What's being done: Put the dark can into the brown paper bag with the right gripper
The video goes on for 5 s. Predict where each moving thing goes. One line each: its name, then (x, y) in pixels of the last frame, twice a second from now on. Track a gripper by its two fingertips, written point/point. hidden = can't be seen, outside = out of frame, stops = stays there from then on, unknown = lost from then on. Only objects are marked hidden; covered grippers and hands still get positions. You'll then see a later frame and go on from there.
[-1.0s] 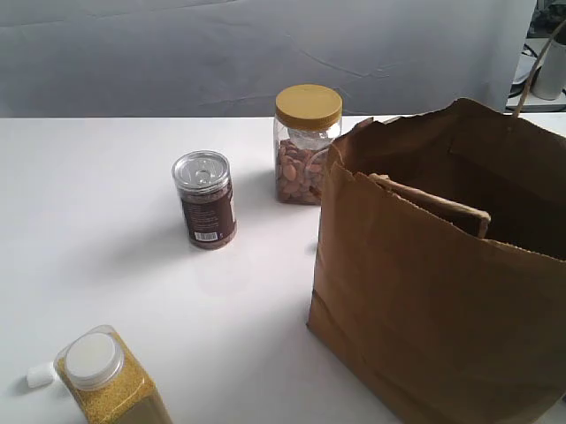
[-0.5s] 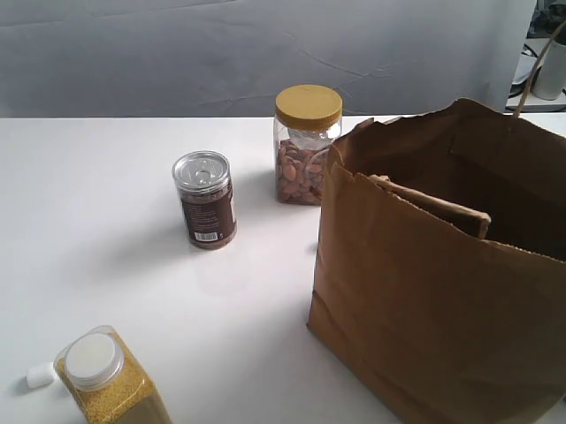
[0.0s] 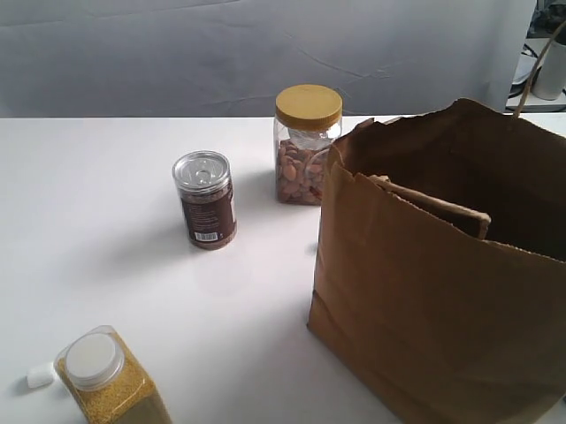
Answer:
dark can with silver lid: (205, 200) (205, 200) (207, 199) (215, 198) (196, 150) (221, 83) (350, 51) (492, 138) hidden hidden hidden
robot's right gripper: outside (190, 87)/(260, 84) (151, 157)/(226, 146) (179, 186)/(233, 172) (161, 146)/(221, 132) (156, 27)/(236, 4) outside (469, 73)/(564, 66) (445, 197)/(527, 190) (539, 83)/outside outside

